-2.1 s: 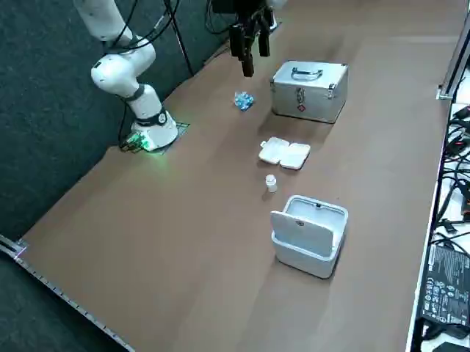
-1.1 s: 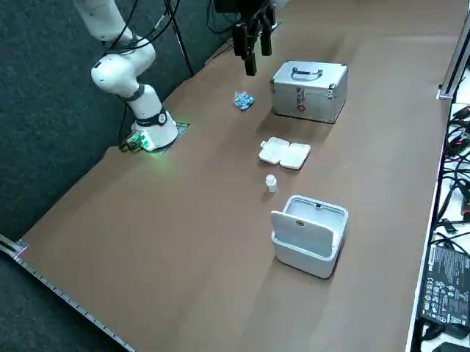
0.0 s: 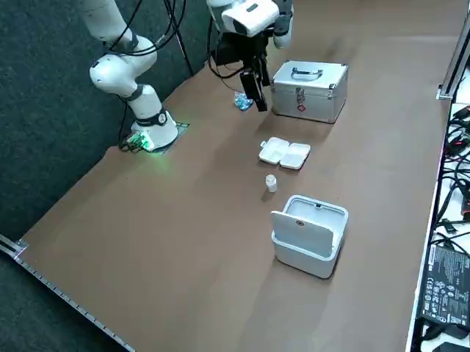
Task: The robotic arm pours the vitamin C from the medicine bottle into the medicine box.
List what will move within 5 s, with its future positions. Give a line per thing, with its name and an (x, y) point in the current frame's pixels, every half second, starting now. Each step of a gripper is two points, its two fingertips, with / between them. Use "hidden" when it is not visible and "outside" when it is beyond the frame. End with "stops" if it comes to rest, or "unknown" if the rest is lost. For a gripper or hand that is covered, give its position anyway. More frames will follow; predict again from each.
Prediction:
black two-finger gripper: (263, 111)/(267, 85) (264, 124)/(261, 100) (265, 137)/(258, 113) (266, 149)/(257, 126) (269, 165)/(259, 144) (272, 179)/(260, 159) (274, 181)/(262, 163) (277, 184)/(265, 165) (280, 186)/(268, 168) (282, 188)/(270, 170) (283, 185)/(272, 168)

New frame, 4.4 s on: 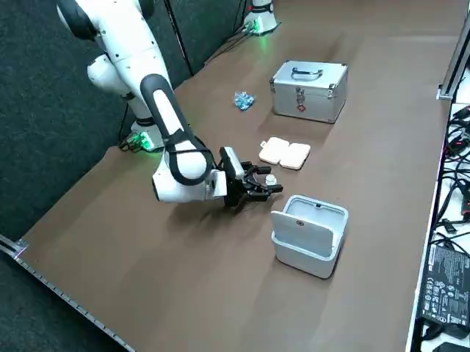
black two-finger gripper: (282, 188)/(270, 170) (283, 186)/(272, 168) (284, 183)/(273, 166) (284, 184)/(272, 167) (282, 188)/(270, 170) (280, 191)/(269, 173) (279, 192)/(269, 176) (280, 192)/(271, 178) (281, 192)/(272, 179) stops

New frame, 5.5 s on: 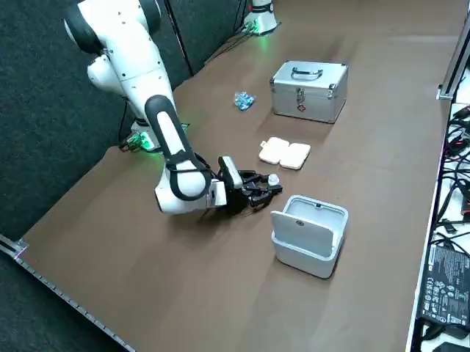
small white medicine bottle: (273, 183) (279, 178) (285, 174) (291, 169) (298, 159) (302, 153) (302, 147) (301, 142) (299, 141) (298, 142) (299, 137)
black two-finger gripper: (282, 188)/(275, 180) (288, 185)/(282, 176) (295, 181)/(288, 173) (301, 175)/(294, 167) (306, 167)/(299, 159) (309, 160)/(303, 153) (309, 155)/(302, 148) (309, 150)/(300, 143) (307, 149)/(298, 143) (305, 150)/(295, 144) (308, 144)/(295, 140)

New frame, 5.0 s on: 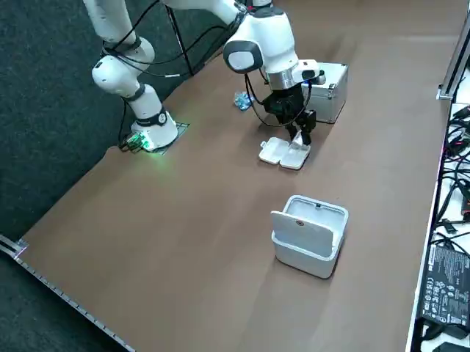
small white medicine bottle: (299, 137) (295, 141) stops
black two-finger gripper: (308, 144)/(295, 140) (304, 148)/(290, 145) (300, 152)/(286, 150) (299, 152)/(284, 150) (299, 151)/(284, 149) (298, 150)/(283, 149) (299, 147)/(284, 147) stops

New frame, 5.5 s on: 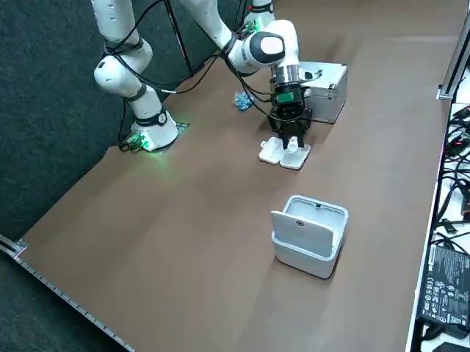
small white medicine bottle: (293, 144) (295, 144) (296, 143) (298, 142) (300, 141) (302, 139) (307, 134) (301, 137) (295, 140) (291, 141) (293, 135)
tiny white vitamin tablet: hidden hidden hidden (254, 164) (247, 161) (240, 158) stops
black two-finger gripper: (301, 147)/(286, 148) (303, 147)/(288, 148) (305, 146)/(290, 147) (307, 145)/(292, 147) (308, 144)/(293, 145) (310, 142)/(295, 144) (316, 138)/(301, 138) (310, 141)/(296, 140) (304, 145)/(290, 142) (300, 146)/(286, 143) (303, 140)/(290, 136)

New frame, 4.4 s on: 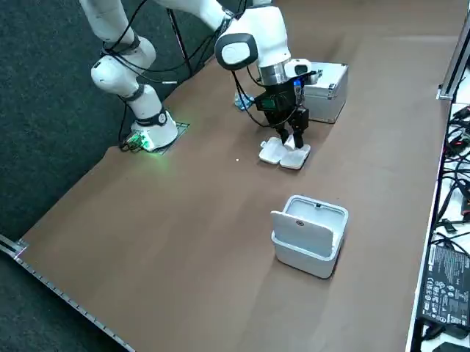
small white medicine bottle: (290, 142) (293, 136) (296, 130) (292, 136) (288, 145) (283, 153) (272, 162) (262, 172) (263, 179) (263, 182) (264, 183)
black two-finger gripper: (300, 147)/(286, 144) (302, 141)/(290, 137) (305, 135)/(294, 130) (302, 141)/(292, 135) (297, 150)/(288, 143) (291, 159)/(284, 151) (281, 168)/(274, 160) (271, 178)/(264, 169) (271, 185)/(265, 176) (271, 189)/(265, 179) (271, 190)/(265, 180)

